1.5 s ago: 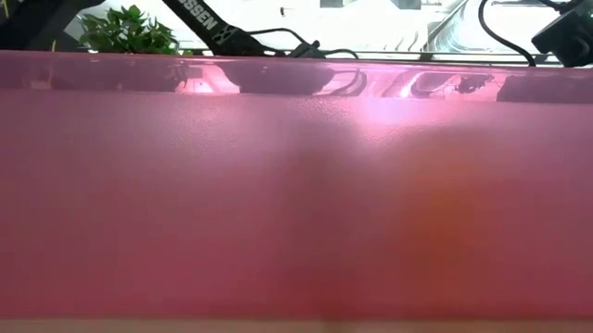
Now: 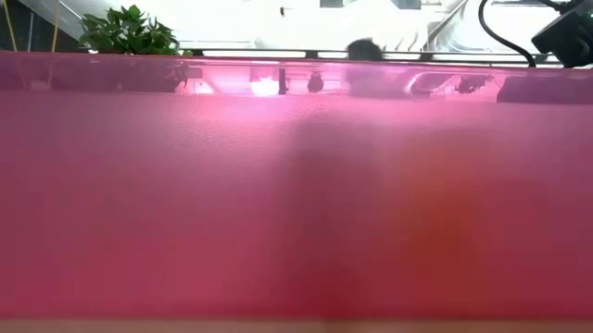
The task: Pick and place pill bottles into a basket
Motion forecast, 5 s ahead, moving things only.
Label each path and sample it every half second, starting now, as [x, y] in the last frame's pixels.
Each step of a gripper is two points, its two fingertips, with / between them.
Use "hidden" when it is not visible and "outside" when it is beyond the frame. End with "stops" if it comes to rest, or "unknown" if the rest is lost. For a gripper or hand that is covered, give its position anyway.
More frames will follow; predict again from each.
white pill bottle: hidden hidden hidden hidden [254, 58] [280, 96] hidden hidden hidden hidden hidden
left gripper: outside outside outside outside outside [312, 101]/[280, 102] [328, 141]/[292, 141] [337, 159]/[298, 159] [348, 166]/[296, 166] [354, 166]/[289, 166] [356, 166]/[289, 166]

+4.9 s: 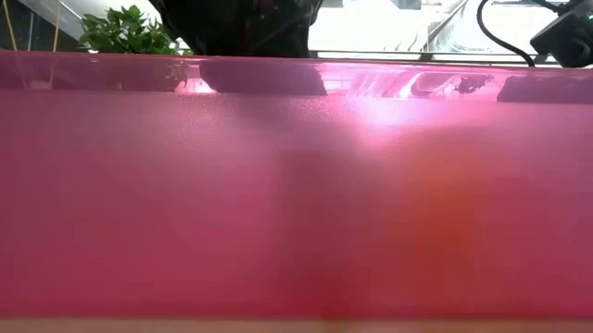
left gripper: [356, 166]/[289, 166] outside outside outside outside outside outside [350, 83]/[365, 63] [354, 114]/[373, 97] [358, 141]/[381, 128] [365, 155]/[388, 143]

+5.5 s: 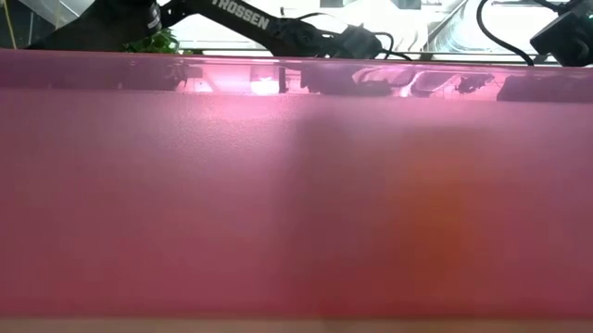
left gripper: [366, 157]/[389, 146] [357, 165]/[380, 154] [354, 176]/[376, 166] [352, 187]/[372, 179] [354, 188]/[370, 182] [356, 189]/[368, 183] [359, 174]/[371, 168] [364, 127]/[377, 122] [353, 65]/[369, 59] [341, 13]/[360, 7] outside

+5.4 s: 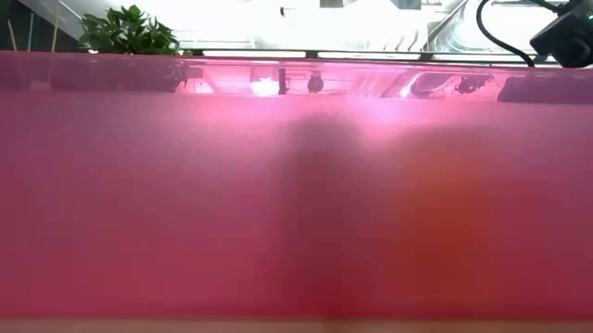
white pill bottle: hidden hidden hidden hidden hidden hidden hidden [201, 54] [206, 91] hidden hidden
left gripper: outside outside outside outside outside outside outside [233, 28]/[171, 48] [243, 61]/[181, 83] [232, 85]/[167, 106] [223, 104]/[155, 124]

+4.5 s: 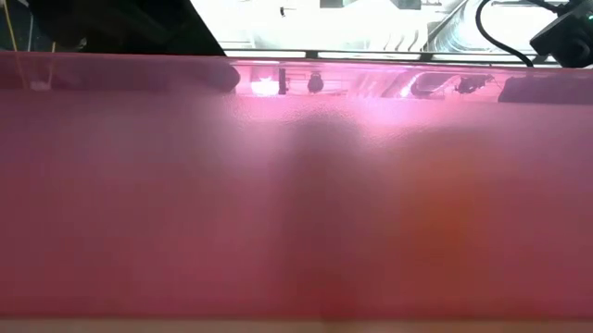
left gripper: [232, 85]/[167, 106] [223, 104]/[155, 124] [225, 115]/[141, 134] [232, 101]/[126, 124] [230, 70]/[120, 96] [198, 15]/[116, 0] outside outside [312, 6]/[299, 40] [341, 41]/[327, 59] [349, 83]/[357, 87]

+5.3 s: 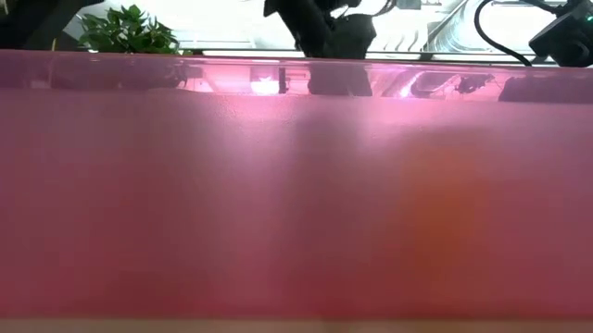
left gripper: [354, 109]/[375, 104] [366, 126]/[393, 119] [375, 138]/[401, 130] [382, 148]/[407, 140] [385, 162]/[410, 153] [385, 163]/[407, 155] [385, 164]/[405, 156] [386, 164]/[403, 157] [387, 164]/[401, 158] [389, 114]/[403, 109] [373, 57]/[394, 50]

